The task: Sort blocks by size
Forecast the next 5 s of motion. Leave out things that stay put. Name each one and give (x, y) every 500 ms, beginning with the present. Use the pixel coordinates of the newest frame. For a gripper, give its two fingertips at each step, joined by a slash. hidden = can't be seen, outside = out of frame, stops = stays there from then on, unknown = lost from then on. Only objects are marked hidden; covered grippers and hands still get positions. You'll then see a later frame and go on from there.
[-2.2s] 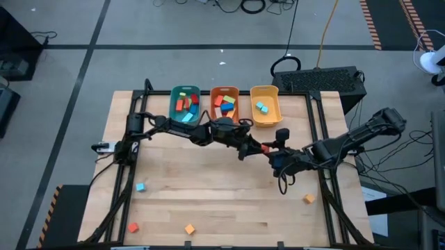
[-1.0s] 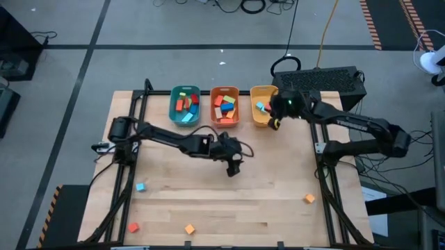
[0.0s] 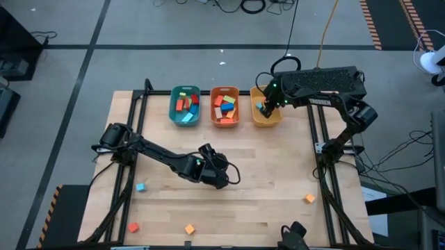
robot's left gripper: (221, 154)/(227, 167) (221, 153)/(227, 165) (221, 150)/(228, 162) (222, 150)/(228, 162) (225, 149)/(230, 162) (231, 152)/(235, 166) (233, 155)/(237, 169) (233, 159)/(237, 173) stops
robot's right gripper: (262, 105)/(265, 101) (262, 105)/(266, 100) (270, 107)/(274, 102) (281, 138)/(284, 131) (289, 161)/(292, 154) (300, 181)/(304, 174) (304, 198)/(309, 191) (306, 202)/(311, 196) (307, 200)/(312, 194) (308, 200)/(314, 194) (313, 202)/(317, 197)

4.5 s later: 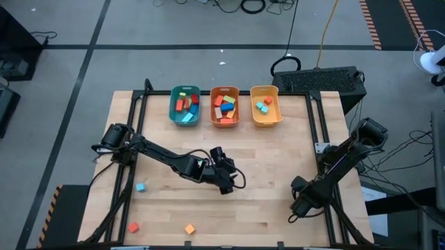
robot's left gripper: (234, 160)/(237, 174) (233, 160)/(237, 174) (234, 160)/(237, 174) (228, 164)/(232, 177) (223, 168)/(226, 182) (216, 169)/(221, 182) (211, 168)/(217, 181) (211, 168)/(217, 181) (199, 165)/(206, 178) (185, 196)/(193, 208) (150, 186)/(155, 200)
robot's right gripper: (308, 200)/(314, 194) (313, 202)/(317, 197) (299, 195)/(301, 191) (273, 166)/(275, 162) (259, 135)/(262, 130) (269, 110)/(271, 107) (270, 107)/(274, 104) (269, 109)/(274, 104) (270, 100)/(276, 95) (268, 106)/(274, 100) (256, 125)/(260, 118)

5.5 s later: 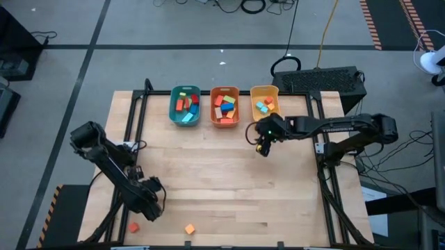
light blue cube: hidden hidden hidden (164, 179) (176, 177) (197, 173) (211, 171) (216, 173) (221, 174) (228, 164) (237, 147)
robot's left gripper: (137, 179)/(140, 193) (138, 179)/(141, 192) (141, 184)/(143, 190) (152, 183)/(155, 188) (178, 177)/(181, 181) (201, 170)/(204, 174) (215, 170)/(217, 174) (224, 173)/(226, 177) (225, 174)/(227, 178) (225, 176)/(226, 183) (211, 175)/(214, 183)
robot's right gripper: (255, 139)/(259, 132) (254, 145)/(257, 137) (251, 154)/(252, 146) (241, 173)/(240, 164) (227, 178)/(227, 169) (222, 177)/(222, 168) (220, 180)/(220, 166) (219, 180)/(220, 168) (220, 176)/(220, 170) (220, 175)/(221, 169) (229, 160)/(231, 154)

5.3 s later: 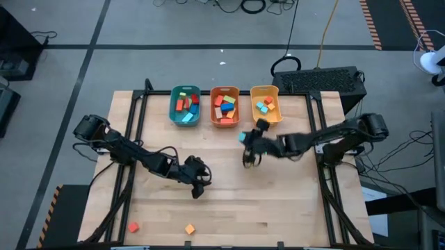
light blue cube: (242, 137) hidden hidden hidden hidden (263, 109) stops
orange cube: (190, 229) (190, 229) (190, 229) (190, 229) (190, 229) (190, 229) (190, 229) (190, 229) (190, 230) (194, 225) (201, 217)
robot's left gripper: (209, 175)/(211, 183) (207, 173)/(210, 181) (207, 173)/(209, 182) (208, 171)/(210, 179) (209, 171)/(211, 179) (208, 177)/(209, 186) (196, 198)/(196, 208) (191, 219)/(186, 230) (191, 225)/(185, 234) (195, 222)/(190, 232) (203, 217)/(201, 224)
robot's right gripper: (240, 139)/(242, 134) (256, 110)/(259, 107) (264, 106)/(267, 103) (263, 107)/(268, 102) (261, 102)/(266, 97) (255, 127)/(258, 119) (252, 152)/(255, 144) (250, 166)/(252, 157) (248, 167)/(250, 159) (247, 168)/(249, 159) (248, 173)/(249, 165)

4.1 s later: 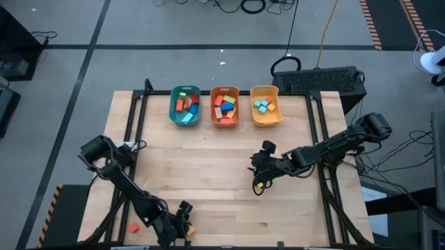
orange cube: (190, 230) (195, 224) (205, 213) (221, 198) (232, 189) (235, 186) (237, 182) (243, 167) (257, 128) hidden hidden
robot's left gripper: (191, 226)/(186, 235) (196, 222)/(192, 230) (206, 214)/(204, 221) (224, 197)/(223, 203) (233, 186)/(233, 191) (237, 186)/(236, 191) (237, 183)/(238, 191) (224, 179)/(227, 189) (218, 177)/(222, 188) stops
robot's right gripper: (248, 167)/(250, 159) (247, 169)/(249, 160) (248, 176)/(249, 167) (244, 192)/(242, 183) (236, 192)/(233, 183) (235, 188)/(232, 180) (234, 186)/(233, 181) (240, 170)/(239, 166) (255, 131)/(256, 126) (264, 109)/(266, 104) (266, 109)/(269, 107)

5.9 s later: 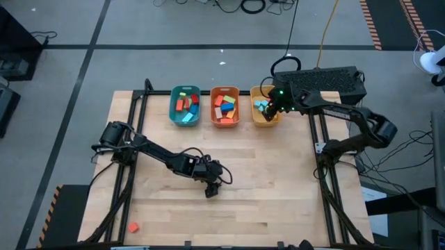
robot's left gripper: (218, 173)/(221, 185) (218, 173)/(221, 186) (213, 175)/(218, 189) (200, 180)/(206, 192) (181, 195)/(189, 205) (154, 210)/(163, 221) (136, 218)/(145, 229) (131, 224)/(140, 235) (131, 226)/(138, 236) (132, 229)/(136, 234) (146, 216)/(149, 221)
robot's right gripper: (263, 108)/(269, 103) (257, 113)/(262, 106) (253, 125)/(257, 117) (249, 135)/(251, 126) (244, 150)/(244, 139) (245, 155)/(245, 144) (243, 163)/(242, 152) (239, 165)/(238, 154) (239, 166)/(238, 155) (239, 168)/(238, 157) (236, 169)/(235, 158)

